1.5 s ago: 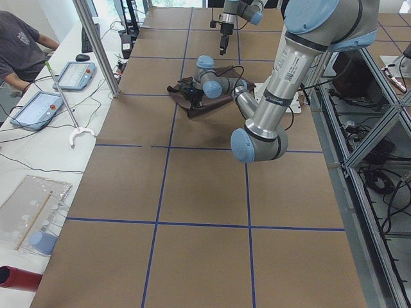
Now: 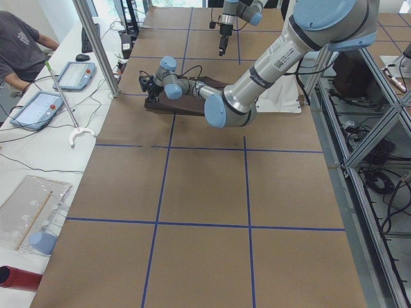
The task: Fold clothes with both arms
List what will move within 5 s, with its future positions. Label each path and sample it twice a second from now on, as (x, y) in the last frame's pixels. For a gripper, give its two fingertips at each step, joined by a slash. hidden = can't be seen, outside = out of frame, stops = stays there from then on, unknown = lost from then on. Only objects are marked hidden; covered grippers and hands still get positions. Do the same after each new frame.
robot's left gripper: (149, 102)/(149, 101) (146, 103)/(143, 93) (159, 99)/(158, 86) (171, 94)/(169, 81) (171, 94)/(170, 80) (171, 94)/(170, 81) (172, 94)/(170, 81) (172, 94)/(170, 80) (172, 93)/(170, 80) (172, 93)/(171, 79) (185, 101)/(182, 88)
robot's right gripper: (220, 57)/(223, 55) (217, 61)/(220, 59) (215, 70)/(217, 65) (221, 84)/(221, 75) (225, 91)/(225, 80) (226, 90)/(226, 79) (226, 89)/(226, 78) (226, 87)/(226, 76) (222, 83)/(222, 72) (221, 75)/(221, 64) (218, 72)/(218, 62)

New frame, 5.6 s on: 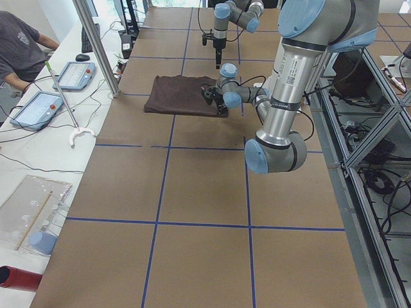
robot's left gripper: (219, 115)/(212, 103) (223, 115)/(216, 105) (224, 117)/(217, 107) (226, 118)/(219, 108) (225, 117)/(219, 109) (223, 114)/(221, 112) (223, 111)/(223, 110) (225, 108)/(224, 107) stops
robot's right gripper: (218, 69)/(217, 62) (216, 68)/(216, 61) (215, 67)/(215, 60) (215, 66)/(215, 59) (215, 65)/(215, 59) (214, 64)/(215, 58) (215, 64)/(215, 57) (219, 68)/(222, 62) (223, 79)/(230, 73) (223, 85)/(230, 79) (223, 87)/(230, 81)

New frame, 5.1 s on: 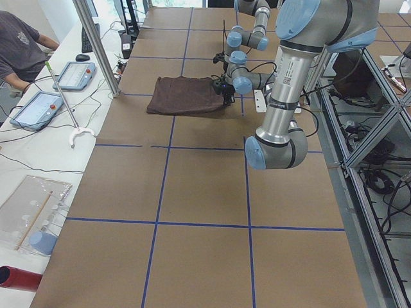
dark brown garment: (188, 96) (188, 96) (188, 96) (188, 96) (188, 96) (188, 96) (188, 96) (188, 96) (189, 96) (197, 97) (200, 98)
robot's left gripper: (225, 105)/(224, 105) (225, 105)/(224, 105) (224, 104)/(224, 104) (224, 104)/(224, 104) (224, 104)/(224, 104) (224, 104)/(224, 104) (223, 104)/(223, 104) (223, 104)/(223, 104) (225, 102)/(225, 102) (237, 98)/(237, 98) (242, 93)/(242, 93)
robot's right gripper: (223, 87)/(229, 81) (223, 87)/(229, 81) (221, 87)/(227, 80) (220, 88)/(226, 80) (220, 88)/(225, 82) (221, 88)/(225, 83) (221, 87)/(223, 84) (221, 85)/(222, 85) (222, 82)/(222, 82) (228, 77)/(228, 77) (229, 76)/(229, 76)

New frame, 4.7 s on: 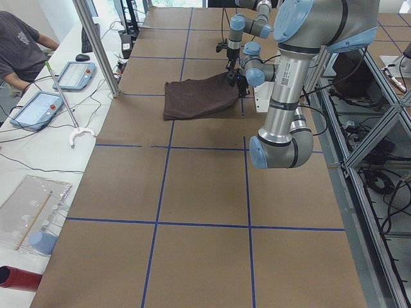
dark brown garment: (200, 98) (200, 99) (199, 100) (190, 101) (181, 102) (175, 102) (171, 101) stops
robot's left gripper: (242, 96)/(242, 96) (236, 92)/(236, 92) (214, 91)/(214, 90) (182, 98)/(181, 98) (170, 101)/(170, 101) (143, 107)/(142, 104) (136, 102)/(135, 88) (144, 111)/(144, 97) (136, 142)/(144, 128) (146, 187)/(159, 170) (159, 201)/(172, 183)
robot's right gripper: (231, 77)/(231, 77) (223, 74)/(223, 74) (204, 74)/(204, 73) (189, 78)/(189, 78) (180, 79)/(180, 79) (161, 73)/(163, 72) (154, 69)/(163, 65) (158, 53)/(164, 49) (176, 25)/(177, 20) (197, 8)/(196, 3) (210, 2)/outside

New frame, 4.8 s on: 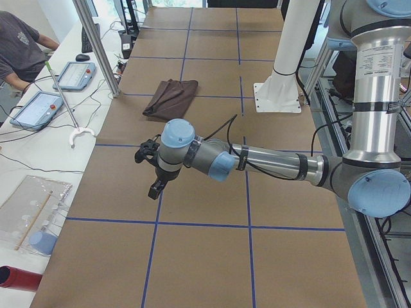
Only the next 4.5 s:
robot's left gripper: (155, 196)/(168, 178) (166, 208)/(177, 189) (180, 220)/(188, 199) (187, 232)/(193, 210) (185, 230)/(192, 208) (185, 229)/(192, 207) stops

